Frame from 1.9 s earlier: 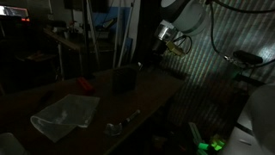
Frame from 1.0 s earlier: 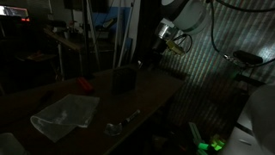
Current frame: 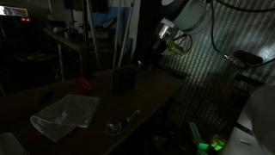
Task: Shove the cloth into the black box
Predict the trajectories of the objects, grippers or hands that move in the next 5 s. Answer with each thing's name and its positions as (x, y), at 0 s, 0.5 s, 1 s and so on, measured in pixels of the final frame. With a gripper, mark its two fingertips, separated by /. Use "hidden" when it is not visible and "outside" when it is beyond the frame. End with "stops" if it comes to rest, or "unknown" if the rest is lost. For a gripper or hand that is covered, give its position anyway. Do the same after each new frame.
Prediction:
gripper: (149, 71)/(139, 69) (149, 71)/(139, 69) (149, 71)/(139, 69) (149, 71)/(139, 69) (142, 71)/(132, 71) (110, 64)/(95, 66) (82, 61)/(66, 66) (73, 87)/(58, 95) (76, 101)/(64, 112) (77, 105)/(69, 116) (74, 109)/(71, 113)

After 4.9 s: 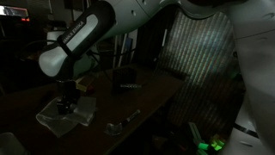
white cloth: (66, 114) (66, 110) (84, 84) (107, 66) (124, 65) (126, 69) (124, 73) (122, 75) (116, 74) stops
black box: (124, 80) (124, 80) (124, 80) (124, 80) (124, 80) (124, 81) (124, 81) (123, 82) (119, 83) stops
gripper: (75, 109)/(70, 114) (72, 107)/(71, 108) (81, 79)/(81, 79) (111, 62)/(111, 62) (127, 61)/(127, 61) (129, 70)/(129, 70) (126, 72)/(126, 72) (124, 76)/(124, 76) (117, 79)/(117, 79) (118, 81)/(117, 81) (122, 71)/(117, 72)

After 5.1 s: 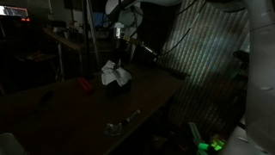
gripper: (123, 69)/(116, 69) (122, 58)/(113, 58) (119, 64)/(116, 65) (119, 69)/(119, 69) (118, 73)/(118, 74) (117, 76)/(117, 76) (117, 79)/(117, 79) (117, 81)/(117, 81) (117, 78)/(116, 78) (115, 68)/(115, 68) (109, 58)/(109, 58)

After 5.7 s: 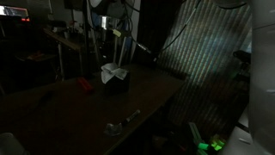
gripper: (107, 62)/(107, 62) (109, 66)/(109, 66) (113, 68)/(113, 69) (117, 74)/(117, 74) (116, 73)/(116, 73) (113, 76)/(113, 77) (112, 78)/(112, 78) (114, 76)/(113, 76) (110, 57)/(110, 57) (98, 60)/(98, 61) (98, 71)/(98, 71)

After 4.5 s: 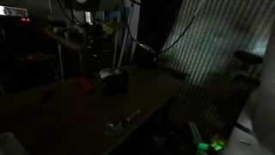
gripper: (98, 60)/(98, 60) (98, 70)/(98, 70) (102, 74)/(102, 74) (102, 70)/(102, 70) (105, 68)/(105, 68) (102, 68)/(102, 69) (98, 72)/(98, 72) (100, 76)/(100, 76) (104, 75)/(104, 75) (108, 71)/(108, 71) (110, 69)/(110, 69)

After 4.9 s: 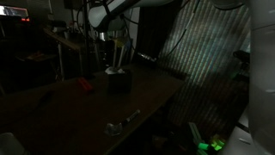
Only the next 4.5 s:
white cloth: (115, 73) (116, 73) (117, 73) (119, 74) (122, 75) hidden hidden hidden hidden hidden
black box: (119, 81) (119, 81) (121, 81) (123, 82) (126, 83) stops
gripper: (109, 69)/(109, 69) (112, 69)/(111, 69) (112, 70)/(112, 70) (115, 70)/(115, 70) (118, 71)/(118, 71) (121, 71)/(121, 71) (124, 78)/(124, 78) (125, 81)/(125, 81) (124, 83)/(124, 84) (125, 86)/(125, 86)

